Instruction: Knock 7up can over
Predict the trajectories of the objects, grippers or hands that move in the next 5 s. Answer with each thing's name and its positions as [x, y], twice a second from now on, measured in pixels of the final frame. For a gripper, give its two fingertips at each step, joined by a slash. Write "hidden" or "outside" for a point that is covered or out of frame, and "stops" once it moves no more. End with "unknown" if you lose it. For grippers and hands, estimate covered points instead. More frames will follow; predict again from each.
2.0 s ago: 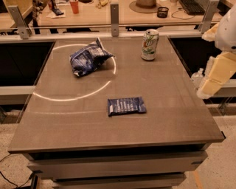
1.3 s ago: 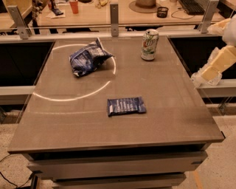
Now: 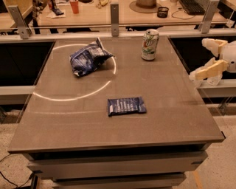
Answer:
robot gripper with yellow fingers: [191, 77]/[204, 42] [188, 76]/[202, 43] [184, 76]/[199, 45] [176, 70]/[195, 43] [169, 63]/[191, 41] [161, 59]/[185, 40] [153, 57]/[176, 40] [148, 56]/[169, 38] [142, 55]/[162, 37] [138, 52]/[153, 38] [138, 49]/[148, 40]

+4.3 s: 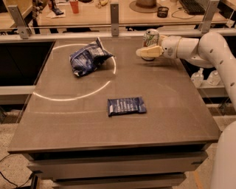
green and white 7up can: [150, 45] [150, 44] [153, 42] [156, 36] [157, 30] [154, 30] [152, 37] [152, 43] [153, 48] [155, 54] [158, 62]
robot gripper with yellow fingers: [138, 53]/[155, 37] [138, 50]/[150, 39] [142, 47]/[151, 37] [144, 42]/[154, 31] [144, 38]/[153, 24] [144, 43]/[149, 23] [145, 52]/[142, 29] [150, 57]/[141, 37] [156, 60]/[141, 42] [160, 65]/[143, 50] [164, 72]/[146, 59]

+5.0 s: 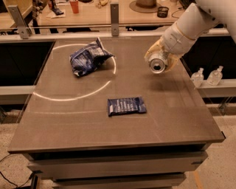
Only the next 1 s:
green and white 7up can: [158, 62] [160, 68] [160, 71]
robot gripper with yellow fingers: [164, 72]/[146, 59] [167, 78]/[148, 67] [168, 81]/[149, 70]

